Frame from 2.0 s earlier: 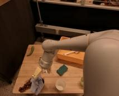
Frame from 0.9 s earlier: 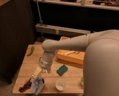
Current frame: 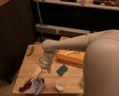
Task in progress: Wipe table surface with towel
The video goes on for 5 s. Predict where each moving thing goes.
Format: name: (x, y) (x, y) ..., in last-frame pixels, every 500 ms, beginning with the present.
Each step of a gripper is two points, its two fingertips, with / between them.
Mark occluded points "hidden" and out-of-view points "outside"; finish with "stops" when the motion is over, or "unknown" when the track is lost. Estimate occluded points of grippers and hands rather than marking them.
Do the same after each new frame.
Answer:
blue-gray towel: (37, 85) (37, 84) (37, 84) (37, 84) (37, 84) (36, 85) (36, 80) (31, 70) (32, 70) (30, 70) (22, 70)
robot's right gripper: (35, 79)/(47, 73) (34, 78)/(47, 71) (31, 73)/(46, 66) (30, 75)/(44, 68) (31, 80)/(43, 73) (34, 79)/(39, 75) (37, 71)/(38, 71) (32, 61)/(33, 61) (32, 61)/(33, 61) (31, 62)/(32, 61) (23, 62)/(24, 61)

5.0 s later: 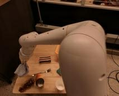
blue-gray towel: (22, 70) (20, 71) (20, 73) (21, 72) (26, 68) (30, 69) (31, 74) (24, 76) (22, 73) (28, 71) (33, 70)
robot's right gripper: (23, 62)/(24, 61) (19, 63)/(20, 63) (20, 65)/(21, 65) (20, 65)/(21, 65) (26, 61)/(27, 61) (33, 61)/(34, 61) (31, 67)/(32, 67) (22, 69)/(23, 69) (21, 64)/(21, 64) (29, 61)/(30, 61) (35, 64)/(35, 64)

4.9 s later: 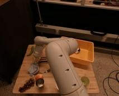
blue-gray towel: (33, 69) (31, 73) (29, 77) (24, 73) (24, 69) (31, 68) (35, 70) (30, 74) (23, 74) (22, 71) (28, 67)
robot's right gripper: (34, 63)/(34, 63) (34, 69)/(35, 69) (26, 71)/(27, 71) (17, 69)/(18, 69) (24, 63)/(24, 63) (31, 61)/(32, 61) (36, 64)/(36, 63) (27, 69)/(28, 69) (16, 70)/(17, 70) (21, 64)/(21, 64) (28, 61)/(29, 60)

